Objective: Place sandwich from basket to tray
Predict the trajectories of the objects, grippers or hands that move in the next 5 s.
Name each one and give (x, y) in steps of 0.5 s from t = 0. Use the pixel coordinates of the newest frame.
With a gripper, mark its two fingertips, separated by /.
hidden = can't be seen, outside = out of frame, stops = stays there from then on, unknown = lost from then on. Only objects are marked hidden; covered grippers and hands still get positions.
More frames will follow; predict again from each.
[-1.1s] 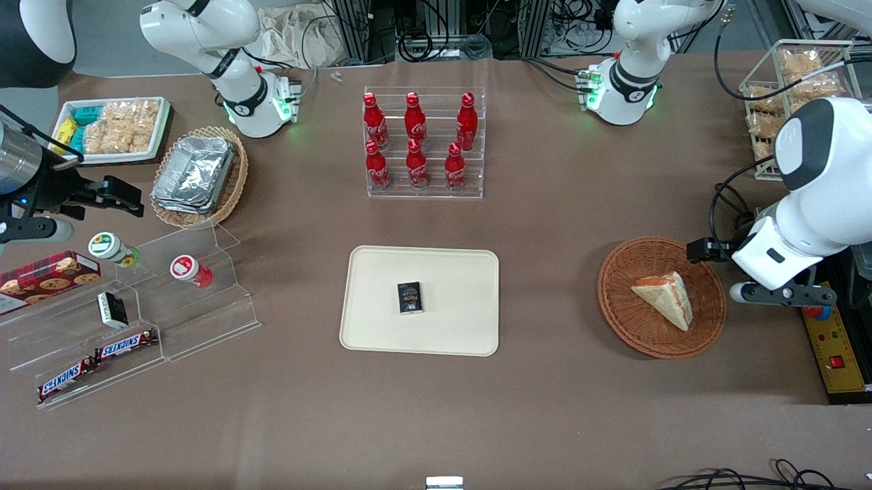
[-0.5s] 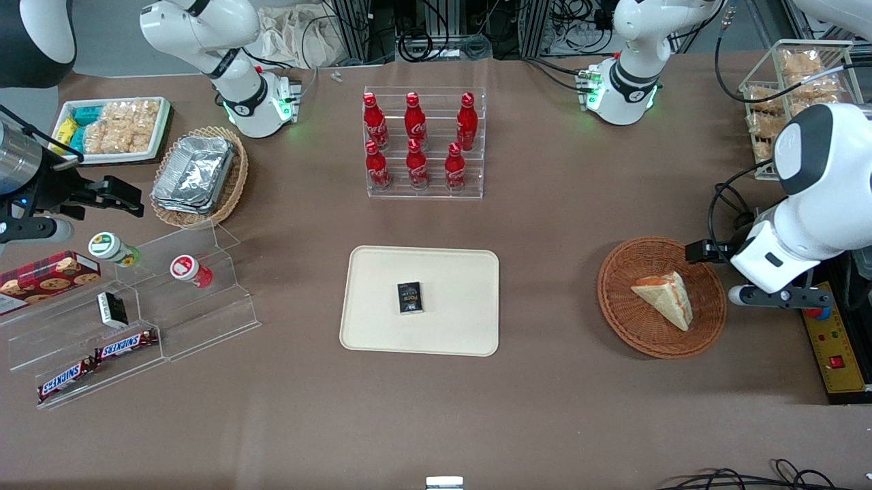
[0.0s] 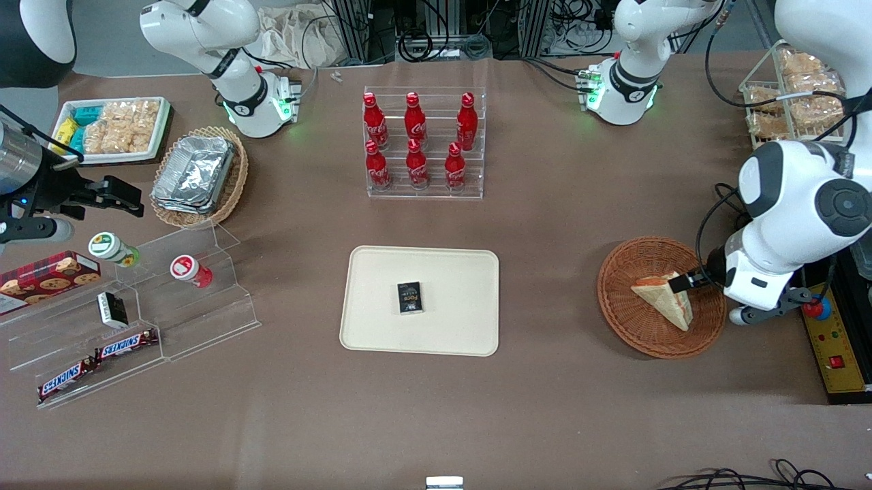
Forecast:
gripper: (677, 294)/(715, 279) (668, 308)/(693, 283) (667, 307)/(689, 281) (662, 305)/(679, 284) (671, 302)/(676, 295) (683, 296)/(689, 291) (612, 275)/(620, 272) (515, 276)/(522, 275) (488, 296)/(495, 294) (475, 299)/(482, 297) (461, 306)/(490, 298)

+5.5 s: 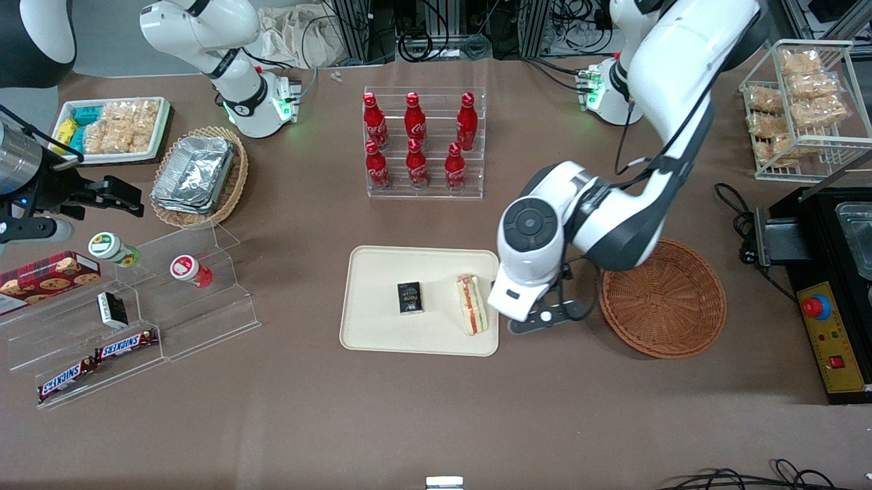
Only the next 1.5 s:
gripper: (513, 302)/(555, 290) (581, 293)/(627, 281) (616, 293)/(660, 276) (657, 267)/(701, 253)

